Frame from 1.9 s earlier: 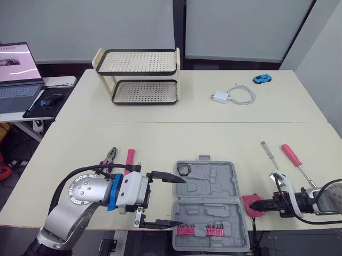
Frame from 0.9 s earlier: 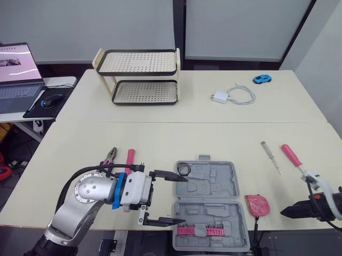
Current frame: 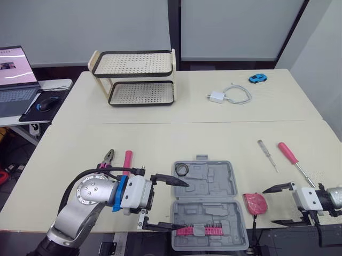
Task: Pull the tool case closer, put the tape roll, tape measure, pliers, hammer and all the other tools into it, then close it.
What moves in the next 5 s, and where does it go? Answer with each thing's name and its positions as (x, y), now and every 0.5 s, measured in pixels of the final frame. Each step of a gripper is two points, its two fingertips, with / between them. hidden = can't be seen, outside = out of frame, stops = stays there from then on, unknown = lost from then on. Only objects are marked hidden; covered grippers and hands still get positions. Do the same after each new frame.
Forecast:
pink tape measure: (255, 204) (255, 204) (255, 204) (259, 199) (251, 182) (237, 172) (228, 171) (224, 172) stops
left gripper: (190, 186)/(187, 227) (191, 187)/(188, 228) (191, 186)/(188, 227) (186, 179)/(184, 218) (182, 166)/(184, 201) (183, 161)/(187, 195) (185, 162)/(189, 195) (185, 160)/(189, 192) (186, 157)/(189, 189) (188, 156)/(191, 188) (191, 157)/(194, 189)
right gripper: (262, 193)/(271, 221) (254, 190)/(261, 216) (251, 192)/(258, 216) (253, 189)/(258, 211) (245, 172)/(249, 192) (231, 164)/(234, 181) (223, 164)/(227, 180) (219, 165)/(223, 181) (221, 161)/(224, 181) (221, 159)/(222, 176) (217, 159)/(216, 170)

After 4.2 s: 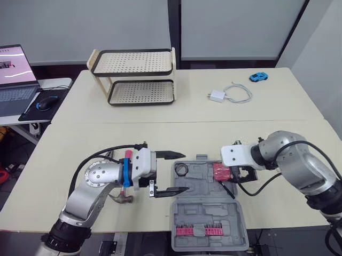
left gripper: (186, 156)/(190, 188) (189, 157)/(192, 189) (191, 157)/(194, 189) (190, 157)/(193, 189) (189, 158)/(192, 190) (188, 159)/(190, 191) (145, 150)/(152, 177) (80, 155)/(95, 171) (43, 161)/(63, 170) (38, 163)/(60, 172) (43, 176)/(65, 185)
right gripper: (223, 159)/(226, 180) (219, 159)/(220, 174) (217, 160)/(216, 169) (216, 163)/(215, 168) (218, 165)/(216, 169) (219, 167)/(217, 171) (243, 153)/(235, 166) (296, 150)/(280, 166) (329, 155)/(309, 169) (313, 151)/(296, 166) (255, 134)/(245, 156)

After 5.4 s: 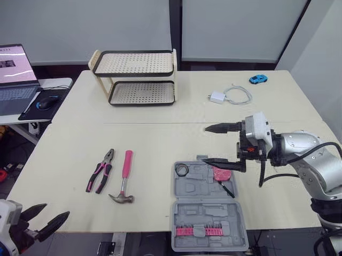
pink and black pliers: (102, 171) (102, 171) (102, 171) (102, 171) (95, 168) (89, 165) (145, 159) (182, 166) (183, 164) stops
left gripper: (48, 204)/(70, 212) (44, 184)/(69, 191) (84, 158)/(105, 167) (100, 164)/(117, 169) (95, 160)/(109, 166) (90, 157)/(101, 164) (151, 151)/(155, 166) (185, 159)/(187, 173) (186, 159)/(188, 171) (188, 158)/(189, 169) (184, 150)/(188, 173)
right gripper: (205, 129)/(201, 160) (199, 129)/(196, 159) (199, 130)/(196, 159) (199, 129)/(194, 158) (200, 129)/(195, 158) (200, 130)/(196, 158) (200, 140)/(196, 169) (202, 149)/(199, 177) (198, 152)/(196, 171) (195, 155)/(193, 166) (194, 155)/(193, 165)

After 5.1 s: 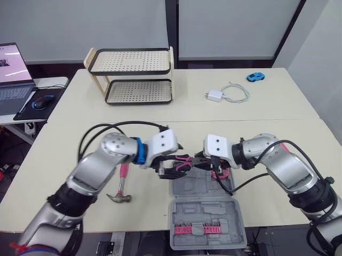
pink and black pliers: (183, 163) (196, 171) (198, 179) (199, 184) (198, 184) (196, 184) (197, 187) (198, 189) stops
left gripper: (183, 148)/(187, 174) (160, 157)/(160, 188) (156, 162)/(155, 194) (154, 166)/(153, 198) (156, 167)/(154, 199) (156, 167)/(155, 199) (157, 168)/(156, 200) (159, 168)/(157, 200) (161, 169)/(158, 202) stops
right gripper: (194, 155)/(193, 165) (208, 162)/(207, 173) (211, 171)/(210, 180) (212, 177)/(210, 185) (210, 177)/(207, 185) (208, 179)/(206, 186) (208, 181)/(206, 189) (208, 181)/(206, 191) (200, 179)/(199, 186) (199, 181)/(199, 183) (199, 182)/(198, 184)

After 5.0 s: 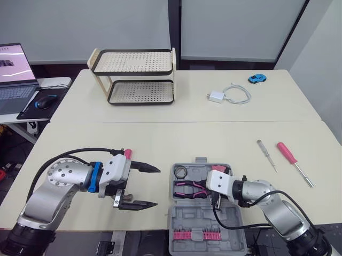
pink tape measure: (221, 174) (221, 174) (221, 174) (221, 174) (221, 174) (221, 174) (221, 174) (221, 174) (220, 173) (220, 168) (220, 161)
pink and black pliers: (199, 190) (199, 190) (199, 190) (199, 190) (199, 190) (199, 190) (199, 190) (199, 190) (199, 188) (199, 183) (199, 174)
grey tool case: (206, 209) (206, 209) (206, 209) (206, 209) (206, 209) (206, 209) (206, 209) (206, 209) (207, 207) (207, 202) (206, 191)
black tape roll: (180, 172) (180, 172) (180, 172) (180, 172) (180, 172) (180, 172) (180, 172) (180, 173) (180, 171) (181, 168) (182, 159)
left gripper: (161, 171)/(158, 204) (129, 159)/(133, 187) (61, 161)/(74, 181) (68, 167)/(77, 183) (102, 181)/(105, 187) (150, 199)/(151, 201) (167, 202)/(168, 205) (173, 202)/(174, 204) (176, 200)/(177, 202) (177, 195)/(178, 197) (178, 184)/(179, 185)
right gripper: (199, 182)/(198, 184) (231, 160)/(228, 177) (321, 156)/(310, 179) (319, 161)/(312, 178) (288, 177)/(286, 182) (250, 194)/(251, 196) (238, 200)/(238, 201) (235, 201)/(235, 202) (233, 198)/(234, 200) (232, 193)/(233, 194) (231, 184)/(232, 185)

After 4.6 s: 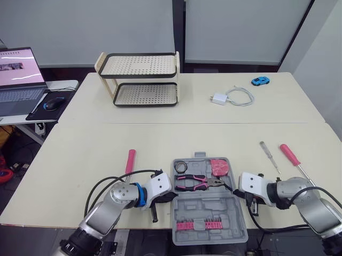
pink tape measure: (220, 167) (220, 159) (220, 153) (218, 150) (218, 148) (217, 148) (215, 148) stops
pink and black pliers: (199, 182) (199, 172) (199, 165) (198, 161) (198, 159) (196, 160) stops
grey tool case: (207, 201) (205, 189) (204, 181) (203, 175) (203, 173) (202, 174) stops
black tape roll: (181, 167) (182, 157) (183, 151) (182, 147) (182, 145) (181, 146) (179, 147) stops
left gripper: (177, 194)/(178, 196) (178, 181)/(179, 183) (178, 173)/(179, 174) (178, 168)/(179, 170) (178, 166)/(178, 167) (177, 167)/(178, 169) (174, 168)/(175, 170) (171, 170)/(172, 171) (126, 169)/(134, 172) (81, 168)/(97, 173) (44, 166)/(66, 173)
right gripper: (232, 191)/(232, 193) (231, 182)/(231, 184) (229, 176)/(230, 177) (228, 171)/(228, 172) (227, 169)/(228, 170) (226, 169)/(227, 171) (229, 169)/(229, 171) (232, 169)/(232, 171) (269, 166)/(270, 168) (306, 164)/(307, 165) (335, 162)/(336, 163)

